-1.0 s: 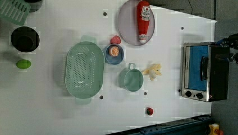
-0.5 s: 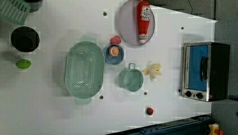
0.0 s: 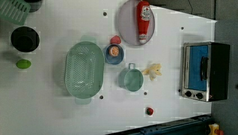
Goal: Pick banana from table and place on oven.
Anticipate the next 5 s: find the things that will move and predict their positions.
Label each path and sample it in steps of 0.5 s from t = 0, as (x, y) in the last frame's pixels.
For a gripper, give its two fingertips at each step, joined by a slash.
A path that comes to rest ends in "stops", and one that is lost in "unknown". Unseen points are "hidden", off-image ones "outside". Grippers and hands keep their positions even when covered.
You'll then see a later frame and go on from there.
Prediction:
peeled toy banana: (152, 71) (152, 71) (152, 71) (152, 71) (153, 72) (156, 67) (169, 65) (210, 67) (229, 69) (235, 73) (233, 72)
black robot gripper: outside outside (165, 67)/(174, 80) (153, 66)/(161, 78) (147, 74)/(153, 82) (150, 69)/(154, 73) (163, 68)/(167, 72) (204, 70)/(209, 76) (224, 71)/(230, 76) outside (228, 75)/(233, 79)

